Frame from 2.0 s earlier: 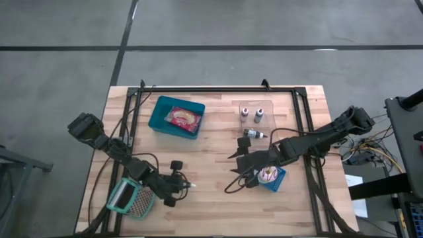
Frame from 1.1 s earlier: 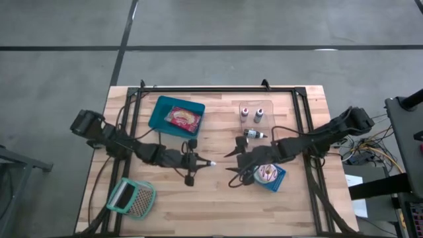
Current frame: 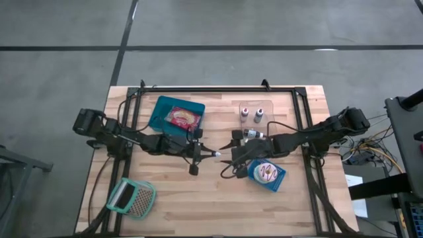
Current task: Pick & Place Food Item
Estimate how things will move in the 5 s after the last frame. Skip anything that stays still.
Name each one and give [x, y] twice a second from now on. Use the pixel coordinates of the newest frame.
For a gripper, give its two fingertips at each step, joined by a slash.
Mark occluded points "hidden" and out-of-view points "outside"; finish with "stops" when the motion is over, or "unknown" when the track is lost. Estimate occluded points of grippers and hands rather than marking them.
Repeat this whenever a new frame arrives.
small dropper bottle with white cap: [214, 154] [214, 154] [214, 154] [215, 154] [215, 154] [216, 154] [219, 152] [223, 151] hidden hidden hidden
robot's left gripper: [216, 153]/[215, 155] [216, 153]/[215, 155] [215, 153]/[215, 155] [215, 154]/[215, 155] [215, 154]/[215, 155] [215, 154]/[215, 156] [215, 152]/[214, 162] [209, 146]/[207, 163] [206, 147]/[204, 164] stops
robot's right gripper: [221, 160]/[220, 150] [220, 160]/[219, 150] [216, 161]/[215, 151] [216, 158]/[216, 153] [216, 156]/[216, 154] [216, 157]/[216, 155] [217, 157]/[217, 155] [222, 155]/[222, 153] [230, 145]/[230, 143] [249, 129]/[249, 127] [253, 126]/[253, 124]

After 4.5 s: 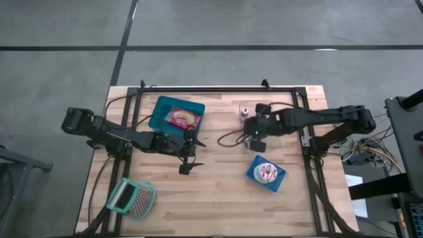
robot's right gripper: [249, 129]/[249, 127] [253, 126]/[253, 124] [255, 125]/[256, 123] [254, 126]/[254, 125] [253, 127]/[253, 126] [252, 128]/[253, 126] [252, 129]/[253, 124] [248, 127]/[250, 120] [245, 123]/[247, 116] [241, 127]/[242, 118] [234, 135]/[234, 126]

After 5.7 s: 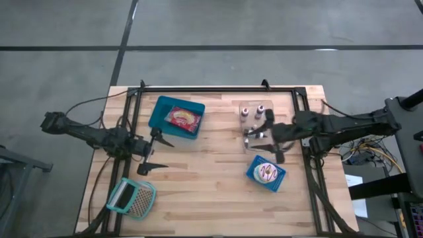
robot's left gripper: [175, 147]/[169, 167] [170, 146]/[163, 165] [168, 149]/[161, 167] [167, 145]/[162, 163] [169, 133]/[168, 150] [169, 128]/[170, 144] stops
robot's right gripper: [249, 147]/[247, 135] [268, 152]/[264, 141] [273, 154]/[269, 143] [273, 156]/[270, 146] [269, 147]/[268, 137] [268, 144]/[268, 134] [265, 142]/[266, 132] [263, 145]/[263, 135] stops

